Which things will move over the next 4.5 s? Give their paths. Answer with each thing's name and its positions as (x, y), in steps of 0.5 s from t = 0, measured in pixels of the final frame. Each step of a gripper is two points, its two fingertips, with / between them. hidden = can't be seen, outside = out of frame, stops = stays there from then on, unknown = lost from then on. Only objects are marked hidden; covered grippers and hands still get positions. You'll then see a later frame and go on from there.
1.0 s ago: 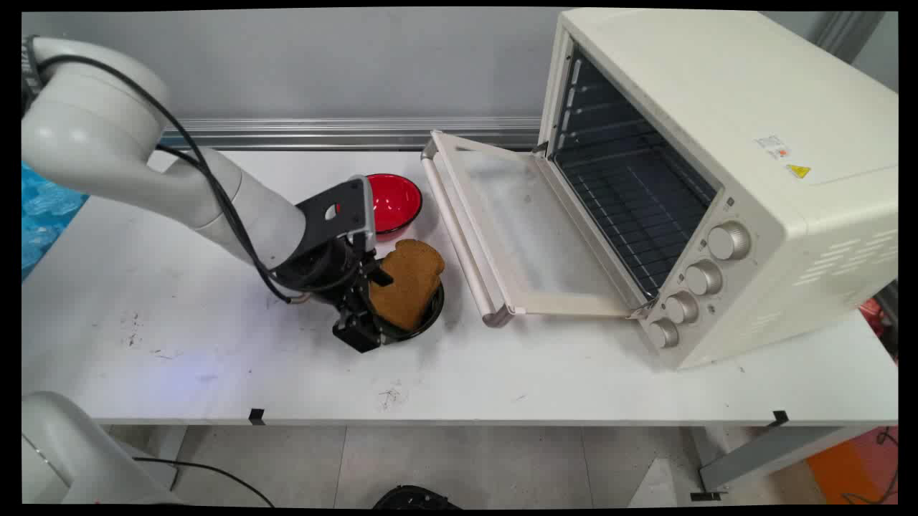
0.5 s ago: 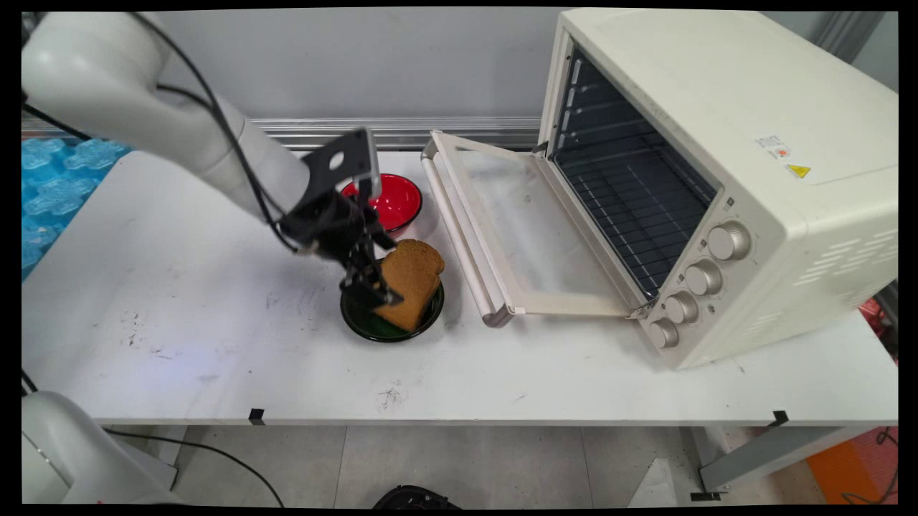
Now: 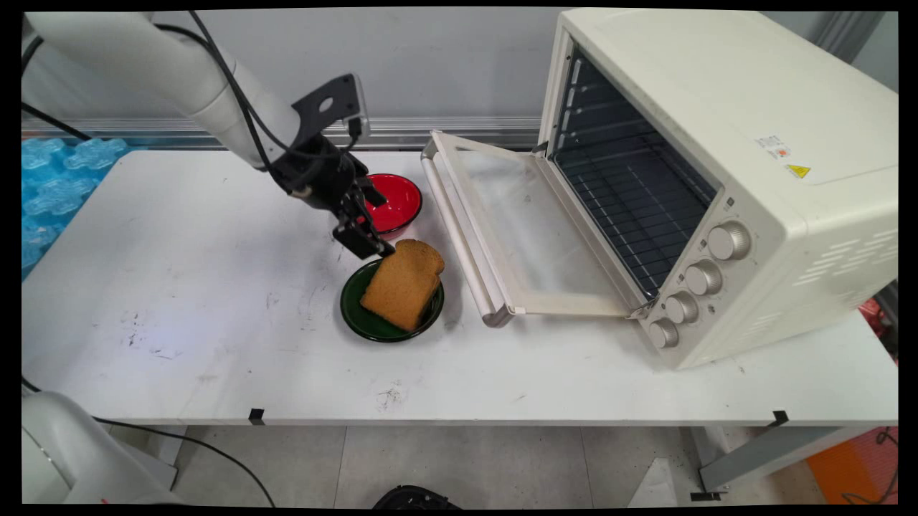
glass oven door with handle: (525, 231) (525, 231) (525, 231) (525, 231) (525, 231) (525, 231) (526, 229) (534, 218) (541, 207) (545, 201)
black robot gripper: (390, 252)/(383, 202) (390, 222)/(386, 200) (406, 211)/(409, 207) (426, 217)/(429, 211) (434, 220)/(436, 214) (437, 223)/(439, 217) (441, 224)/(444, 219) (454, 208)/(457, 202) (468, 191)/(470, 185) (475, 182)/(478, 176)

